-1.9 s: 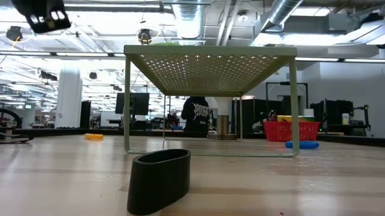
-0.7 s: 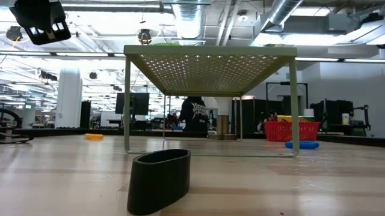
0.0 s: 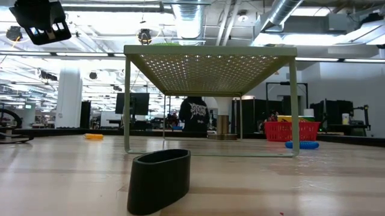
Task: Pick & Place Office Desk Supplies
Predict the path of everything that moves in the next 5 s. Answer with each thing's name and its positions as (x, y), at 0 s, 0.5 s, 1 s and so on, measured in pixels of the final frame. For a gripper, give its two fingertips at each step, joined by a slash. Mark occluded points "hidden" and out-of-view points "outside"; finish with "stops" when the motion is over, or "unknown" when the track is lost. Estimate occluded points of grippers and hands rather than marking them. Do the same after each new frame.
robot's left gripper: (45, 26)/outside (7, 86)/(5, 82) (10, 110)/(22, 109) (10, 138)/(25, 136) (14, 141)/(16, 141) (63, 124)/(63, 124) (78, 57)/(78, 57) outside outside outside outside
robot's right gripper: outside outside outside outside outside outside outside outside/(333, 18) outside outside outside

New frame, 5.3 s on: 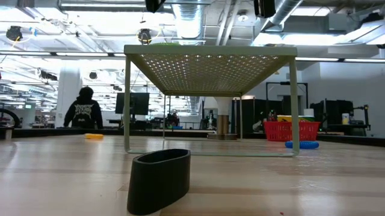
robot's left gripper: outside outside outside (86, 37)/(85, 32) (64, 80)/(63, 77) (76, 72)/(76, 69) (87, 66)/(87, 61) (93, 60)/(93, 56) (87, 55)/(87, 50) outside outside

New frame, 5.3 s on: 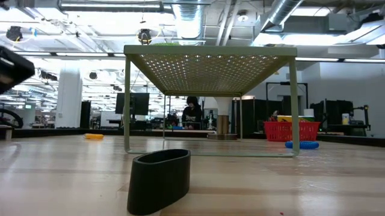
robot's left gripper: outside outside (51, 23)/(50, 23) outside outside outside outside outside outside outside outside

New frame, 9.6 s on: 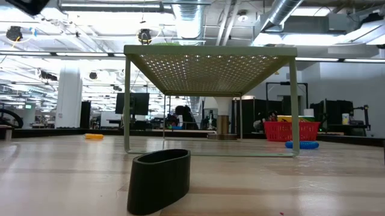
robot's right gripper: outside outside/(384, 116) outside outside outside outside outside outside outside outside outside

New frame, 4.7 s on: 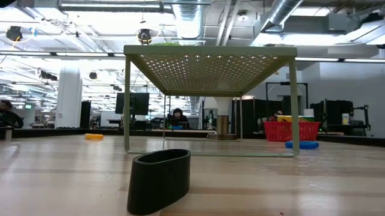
black oval pen holder: (159, 181) (159, 181) (159, 181) (158, 181) (155, 178) (170, 172) hidden hidden hidden hidden hidden
robot's right gripper: outside outside outside/(318, 6) (146, 110)/(233, 146) (170, 155)/(214, 166) (194, 157)/(195, 157) outside outside outside outside outside

